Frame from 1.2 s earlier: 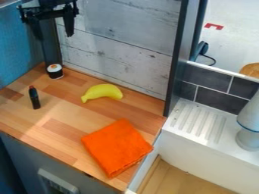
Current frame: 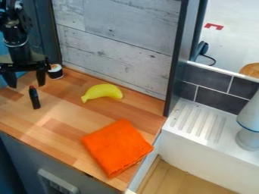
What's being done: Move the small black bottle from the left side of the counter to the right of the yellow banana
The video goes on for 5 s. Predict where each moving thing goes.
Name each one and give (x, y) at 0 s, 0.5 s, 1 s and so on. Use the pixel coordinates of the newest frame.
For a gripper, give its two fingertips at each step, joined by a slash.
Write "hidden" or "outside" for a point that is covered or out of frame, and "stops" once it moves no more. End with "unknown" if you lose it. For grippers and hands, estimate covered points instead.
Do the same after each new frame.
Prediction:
small black bottle: (34, 98) (34, 98) (34, 98) (34, 95) (52, 82) (92, 76) (130, 81) (137, 93) (139, 102) (140, 103) (142, 104)
black robot gripper: (13, 87)/(41, 86) (17, 93)/(44, 91) (20, 98)/(46, 96) (27, 97)/(41, 96) (45, 85)/(57, 83) (85, 78)/(98, 77) (123, 82)/(135, 83) (131, 94)/(143, 95) (133, 104)/(145, 105) (132, 105)/(146, 107) (128, 105)/(151, 109)

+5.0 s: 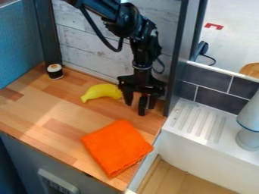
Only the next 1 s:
black robot gripper: (128, 105)/(151, 109) (125, 103)/(149, 106) (128, 97)/(153, 100)

